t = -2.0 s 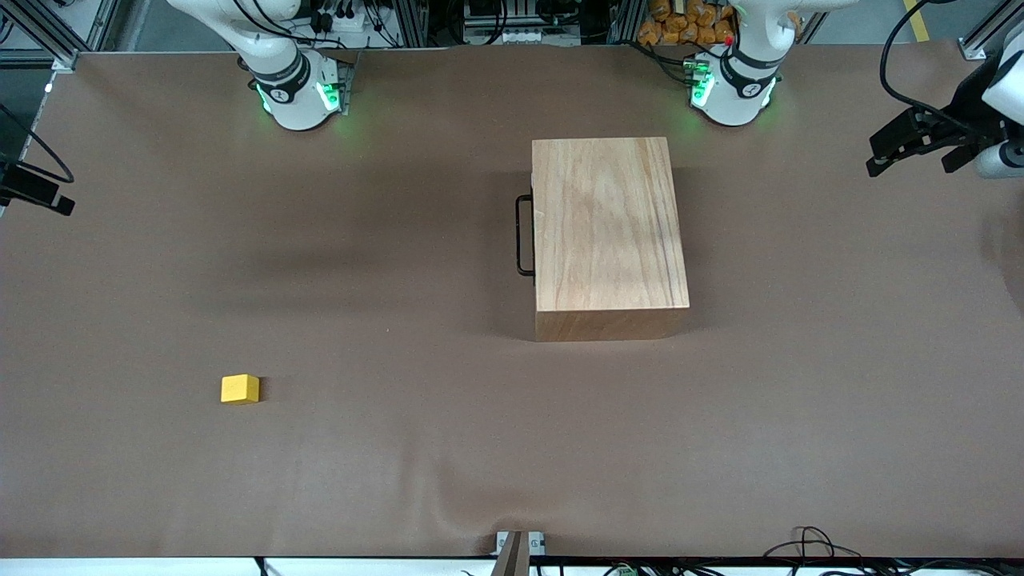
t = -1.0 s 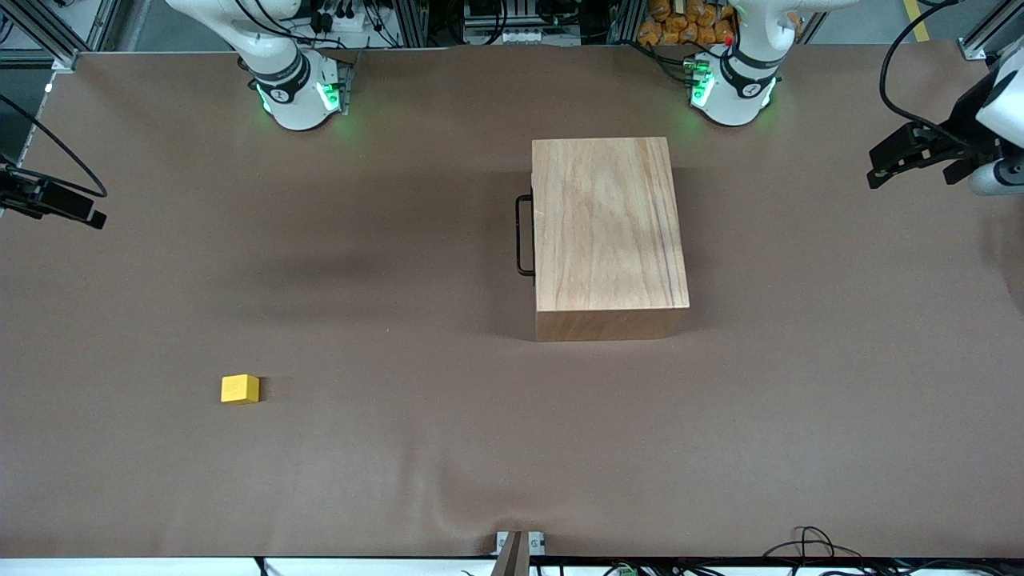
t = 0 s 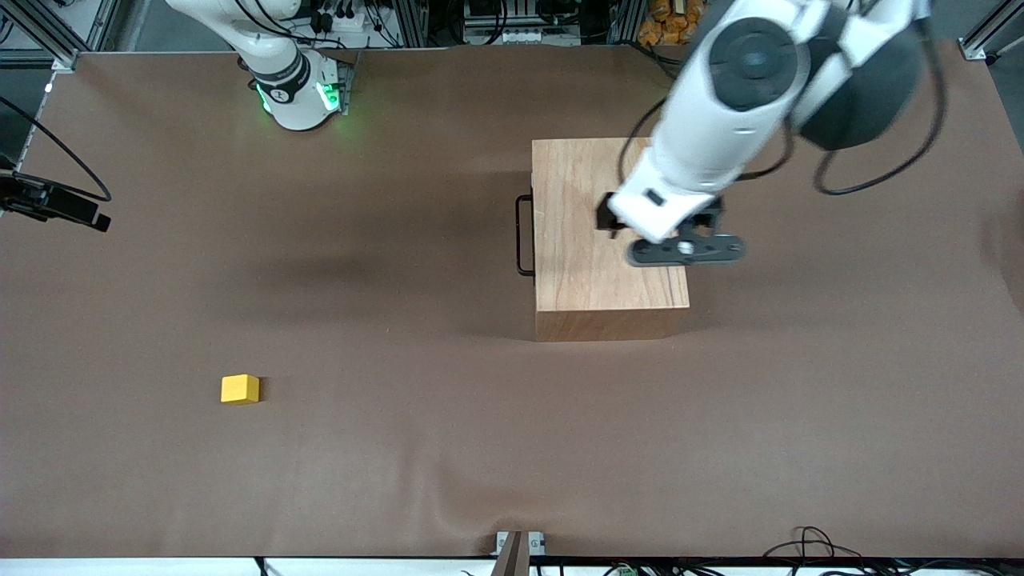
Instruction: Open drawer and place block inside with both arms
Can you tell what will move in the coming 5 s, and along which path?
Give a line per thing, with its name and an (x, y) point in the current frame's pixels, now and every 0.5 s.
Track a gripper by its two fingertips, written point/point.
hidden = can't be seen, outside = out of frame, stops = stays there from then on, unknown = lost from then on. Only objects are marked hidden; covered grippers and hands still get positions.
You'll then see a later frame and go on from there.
wooden drawer with black handle: (598, 238) (598, 238) (598, 238) (598, 238) (598, 238) (598, 238) (595, 238) (579, 238) (561, 238) (545, 238) (541, 238)
robot's left gripper: (611, 232)/(673, 229) (503, 219)/(558, 209) (473, 227)/(521, 215) (473, 243)/(518, 231) (482, 253)/(524, 243) (482, 251)/(523, 243) (479, 252)/(519, 245) (456, 257)/(499, 253) (440, 253)/(483, 251) (418, 256)/(463, 258) (395, 268)/(443, 272)

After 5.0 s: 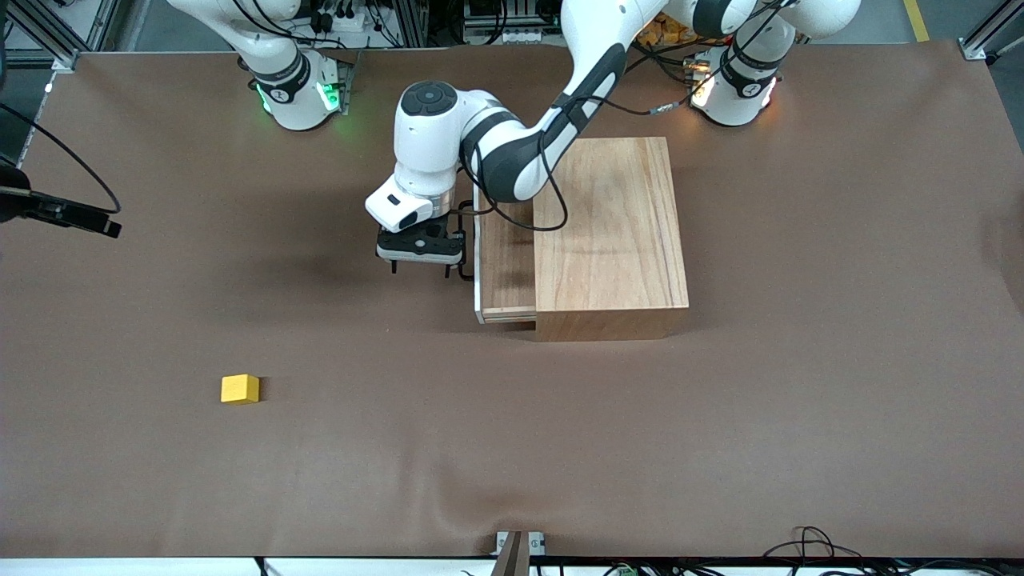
yellow block: (240, 389) (240, 389) (240, 389) (240, 389) (240, 389) (240, 389) (240, 389) (224, 389) (192, 359) (205, 313) (262, 277)
robot's left gripper: (394, 269)/(442, 273) (401, 269)/(453, 271) (455, 249)/(513, 241) (676, 282)/(743, 264) (849, 270)/(922, 261) (868, 245)/(939, 243) (874, 230)/(946, 228) (882, 233)/(953, 230) (899, 230)/(964, 226) (886, 222)/(952, 219) (892, 233)/(958, 229)
robot's right gripper: (67, 220)/(118, 231) (82, 239)/(132, 248) (105, 276)/(157, 272) (117, 334)/(168, 323) (153, 401)/(201, 395) (195, 404)/(237, 400) (211, 390)/(251, 387) (224, 395)/(249, 395) (170, 363)/(195, 362) (165, 311)/(190, 307) (204, 275)/(229, 274)

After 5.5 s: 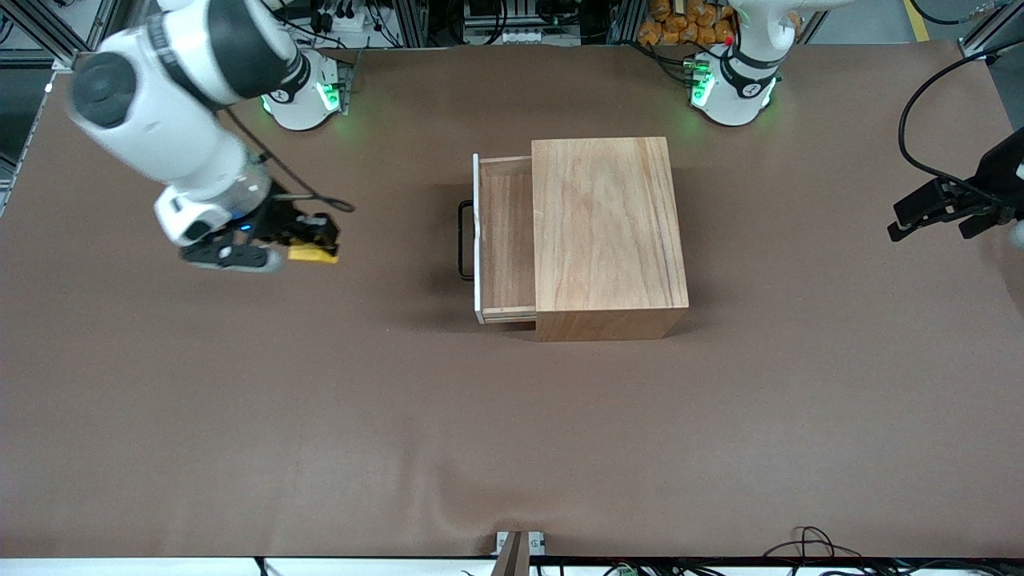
yellow block: (314, 245) (387, 247) (460, 250) (500, 254) (499, 247) stops
robot's left gripper: (895, 236)/(960, 232) (907, 234)/(973, 229) (911, 235)/(977, 230) (943, 241)/(1007, 239) (941, 242)/(1006, 243) (925, 241)/(992, 242) (885, 233)/(954, 230) (881, 229)/(948, 226) (881, 223)/(948, 220) (876, 223)/(944, 220) (855, 214)/(923, 214)
robot's right gripper: (301, 248)/(331, 250) (387, 240)/(417, 242) (465, 242)/(495, 241) (488, 257)/(516, 256) (485, 247)/(512, 247) (479, 240)/(525, 241) (449, 220)/(499, 225) (337, 231)/(394, 234) (194, 220)/(255, 215) (102, 199)/(164, 193) (45, 165)/(110, 164)

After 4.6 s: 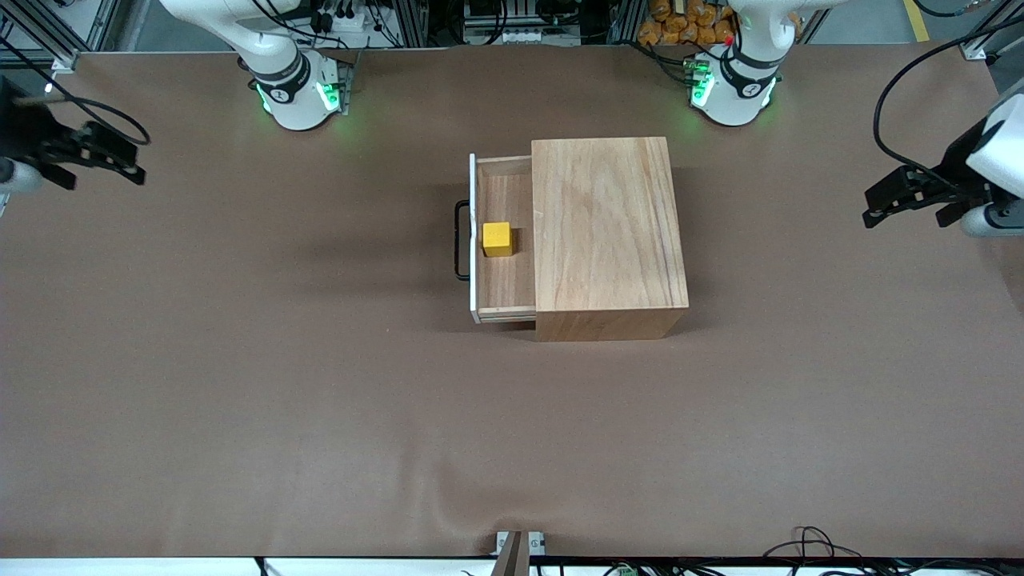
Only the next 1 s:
robot's left gripper: (869, 222)/(936, 220) (858, 212)/(927, 212) (875, 193)/(945, 190)
robot's right gripper: (76, 183)/(140, 178) (52, 159)/(117, 157) (20, 137)/(91, 136)

